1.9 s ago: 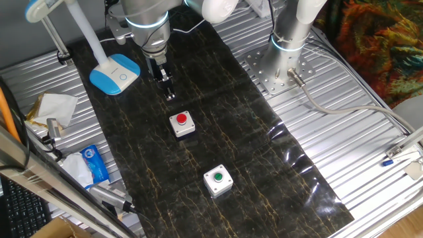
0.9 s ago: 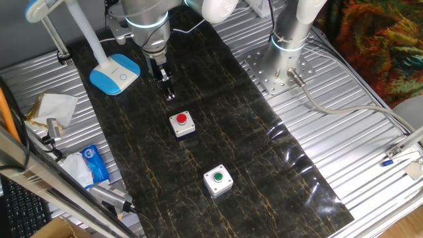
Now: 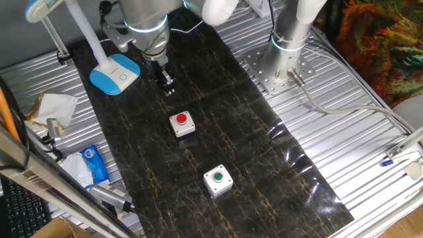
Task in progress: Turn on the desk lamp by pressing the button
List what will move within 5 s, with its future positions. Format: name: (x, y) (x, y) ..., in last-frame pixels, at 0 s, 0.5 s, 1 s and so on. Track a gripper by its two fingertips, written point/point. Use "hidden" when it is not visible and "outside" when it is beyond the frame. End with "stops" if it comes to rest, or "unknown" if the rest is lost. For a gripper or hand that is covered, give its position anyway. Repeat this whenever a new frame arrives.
gripper: (162, 86)/(157, 83) (146, 77)/(146, 77) (140, 72)/(140, 72) (139, 69)/(139, 69) (133, 69)/(133, 69) (127, 67)/(127, 67) (127, 67)/(127, 67) (132, 70)/(132, 70) (152, 80)/(152, 80) (158, 86)/(158, 86) (158, 87)/(158, 87)

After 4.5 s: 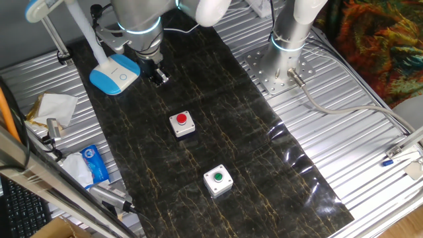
gripper: (156, 84)/(156, 84) (157, 88)/(157, 88) (158, 88)/(158, 88) (157, 88)/(157, 88) (141, 71)/(141, 71) (125, 63)/(125, 63) (115, 69)/(115, 69) (117, 76)/(114, 75) (122, 80)/(112, 73) (133, 81)/(122, 73) (131, 83)/(121, 75)

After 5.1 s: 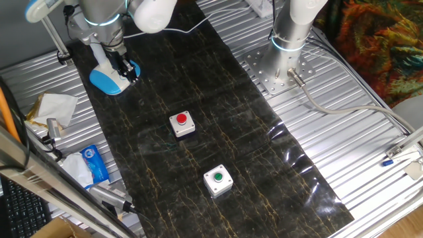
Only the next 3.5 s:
gripper: (131, 83)/(121, 75) (131, 85)/(121, 77) (131, 88)/(121, 79) (133, 88)/(122, 79) (136, 87)/(126, 78) (132, 80)/(122, 72) (132, 79)/(121, 71) (130, 74)/(120, 67)

